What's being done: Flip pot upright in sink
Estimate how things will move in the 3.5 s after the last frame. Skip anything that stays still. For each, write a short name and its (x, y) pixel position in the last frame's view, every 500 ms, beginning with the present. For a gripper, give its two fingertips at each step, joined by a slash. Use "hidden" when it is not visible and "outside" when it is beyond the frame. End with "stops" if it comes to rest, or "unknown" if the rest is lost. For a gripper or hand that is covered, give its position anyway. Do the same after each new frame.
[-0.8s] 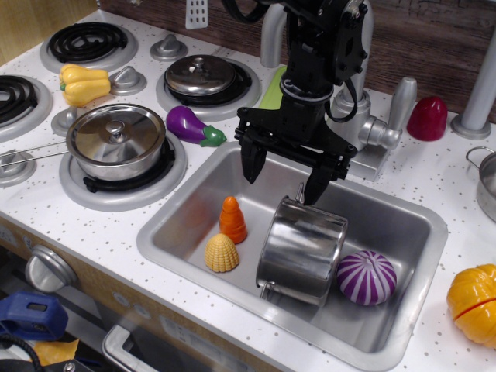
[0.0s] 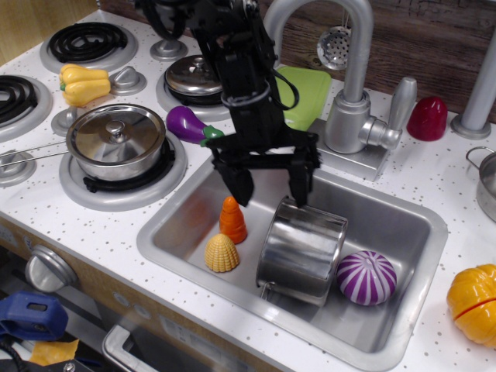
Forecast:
steel pot: (301, 251) (302, 251) (305, 252) (308, 253) (300, 255) (285, 251) (276, 241) (275, 250)
black robot gripper: (243, 205)/(300, 206) (254, 212)/(305, 199) (265, 223)/(315, 206) (277, 235)/(324, 213) (293, 239)/(325, 228) (306, 237)/(322, 237) (309, 238)/(325, 239) (306, 250)/(328, 252)

